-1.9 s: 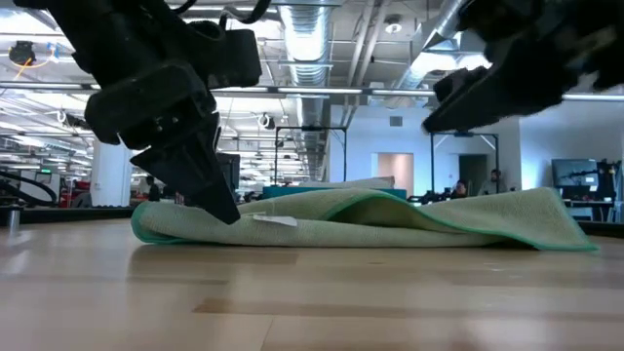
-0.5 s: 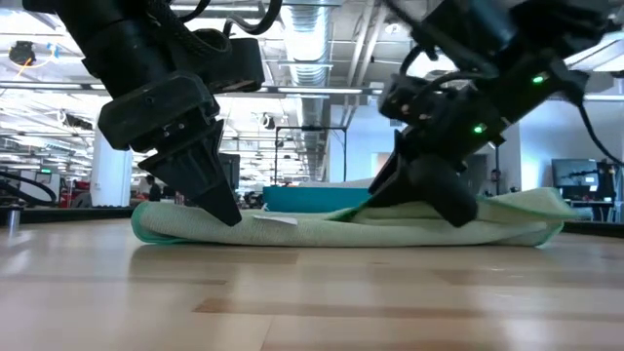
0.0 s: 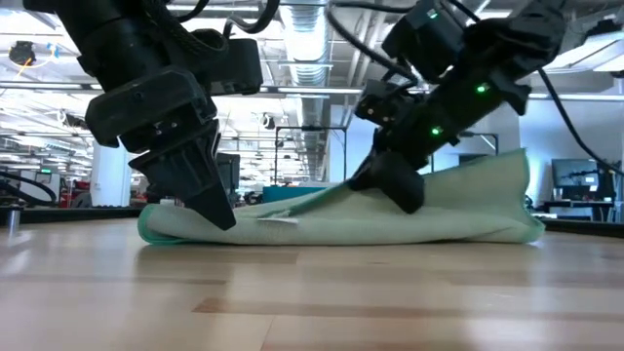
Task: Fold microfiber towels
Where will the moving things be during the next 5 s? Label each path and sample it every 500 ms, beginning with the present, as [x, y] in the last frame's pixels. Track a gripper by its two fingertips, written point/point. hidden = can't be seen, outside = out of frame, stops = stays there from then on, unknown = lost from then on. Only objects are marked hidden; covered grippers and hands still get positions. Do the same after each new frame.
light green microfiber towel: [359, 213] [337, 220] [336, 223] [334, 226] [315, 207] [321, 175] [316, 164] [314, 163] [315, 164] [318, 165] [325, 162]
robot's left gripper: [231, 219]/[231, 227] [229, 220]/[229, 228] [220, 223]/[218, 233] [208, 249]/[204, 264] [208, 191]/[207, 191] [261, 96]/[261, 96] [258, 60]/[258, 60] [255, 61]/[255, 61] [255, 63]/[255, 63] [263, 70]/[263, 70] [269, 51]/[269, 51]
robot's right gripper: [350, 189]/[352, 182] [344, 181]/[345, 175] [346, 168]/[348, 157] [379, 72]/[375, 83] [423, 124]/[410, 128] [392, 167]/[382, 161] [383, 158]/[378, 151] [373, 161]/[368, 155] [372, 163]/[363, 155] [365, 154]/[356, 151] [360, 151]/[351, 147]

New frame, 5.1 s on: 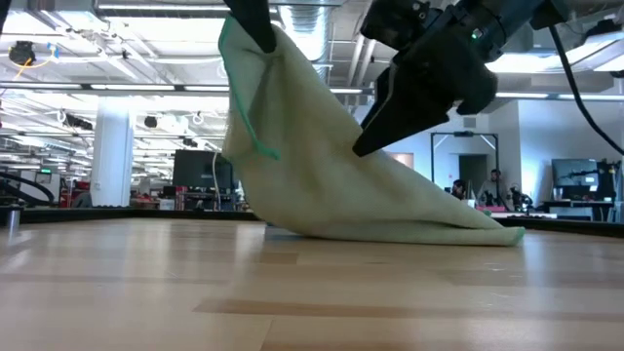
light green microfiber towel: [327, 162] [322, 149] [320, 144] [321, 137] [334, 123] [342, 169] [359, 191] [366, 212] [367, 218] [390, 214] [426, 212]
robot's left gripper: [270, 53]/[270, 53] [271, 31]/[271, 31] [258, 14]/[258, 14] [236, 29]/[236, 29] [256, 64]/[256, 64] [243, 123]/[243, 123] [222, 152]/[222, 152] [179, 200]/[179, 200] [163, 211]/[163, 211] [213, 176]/[213, 176] [357, 124]/[357, 124]
robot's right gripper: [357, 154]/[351, 149] [370, 172]/[367, 163] [392, 186]/[386, 176] [413, 155]/[412, 154] [411, 102]/[411, 102] [449, 159]/[449, 159] [515, 208]/[513, 207] [544, 226]/[535, 223] [560, 209]/[526, 202] [566, 75]/[527, 90] [555, 16]/[522, 38]

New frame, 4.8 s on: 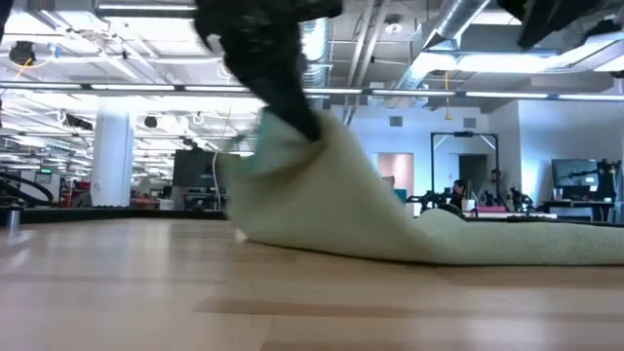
light green microfiber towel: [408, 212] [454, 212] [480, 213] [491, 214] [494, 214] [502, 213] [505, 222] [508, 231] stops
robot's left gripper: [309, 142]/[309, 142] [406, 121]/[406, 121] [488, 147]/[488, 147] [523, 154]/[524, 154] [533, 137]/[548, 144] [568, 106]/[583, 120] [528, 154]/[537, 169] [398, 142]/[391, 150] [390, 182]/[390, 183] [391, 192]/[394, 187] [433, 154]/[437, 162]
robot's right gripper: [554, 30]/[521, 49] [559, 15]/[525, 37] [566, 26]/[531, 45] [568, 30]/[534, 48] [569, 30]/[535, 48] [570, 31]/[536, 48] [570, 31]/[537, 48] [573, 36]/[540, 52] [573, 36]/[540, 51] [578, 51]/[545, 64] outside

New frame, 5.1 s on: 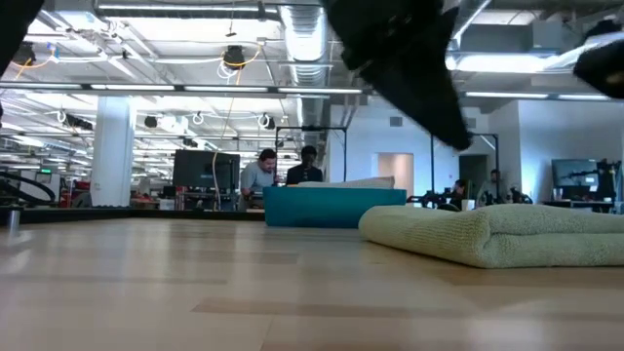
light green microfiber towel: [509, 234] [509, 234] [509, 234] [509, 234] [507, 234] [497, 233] [487, 232] [473, 230] [454, 226] [436, 210] [395, 182]
robot's left gripper: [451, 142]/[459, 148] [498, 176]/[520, 196] [505, 157]/[530, 174] [495, 165]/[517, 182] [495, 165]/[517, 183] [506, 178]/[530, 199] [492, 195]/[515, 224] [454, 204]/[477, 231] [420, 235]/[439, 267] [392, 240]/[393, 241] [341, 144]/[341, 145]
robot's right gripper: outside outside outside outside outside/[621, 208] outside/[606, 234] [619, 253]/[615, 251] [584, 238]/[581, 236] [556, 216]/[553, 214] [536, 190]/[533, 189] [463, 117]/[461, 116]

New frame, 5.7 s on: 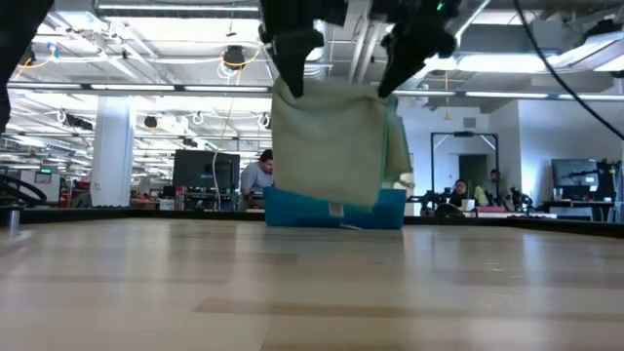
light green microfiber towel: [338, 143] [339, 157] [331, 162] [337, 168] [334, 172] [336, 178] stops
robot's left gripper: [292, 96]/[292, 96] [297, 125]/[297, 125] [295, 133]/[295, 133] [300, 150]/[300, 150] [295, 146]/[298, 150] [289, 136]/[290, 143] [279, 79]/[279, 79] [235, 28]/[235, 28] [202, 38]/[202, 38] [175, 58]/[175, 58] [166, 81]/[166, 81]
robot's right gripper: [383, 94]/[383, 94] [375, 119]/[375, 119] [366, 143]/[366, 142] [369, 144]/[368, 143] [369, 145]/[368, 141] [374, 139]/[376, 130] [408, 55]/[408, 54] [488, 5]/[488, 6] [509, 6]/[508, 7] [501, 51]/[500, 52] [505, 79]/[504, 80]

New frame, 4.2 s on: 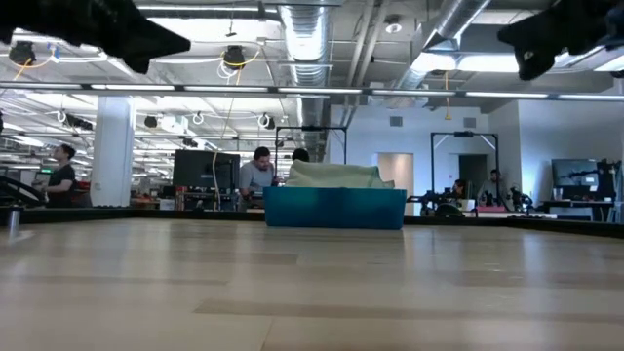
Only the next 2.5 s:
robot's left gripper: [193, 43]/[193, 43] [167, 70]/[167, 70] [166, 81]/[166, 81] stops
robot's right gripper: [503, 30]/[502, 31] [503, 57]/[502, 58] [506, 77]/[505, 78] stops

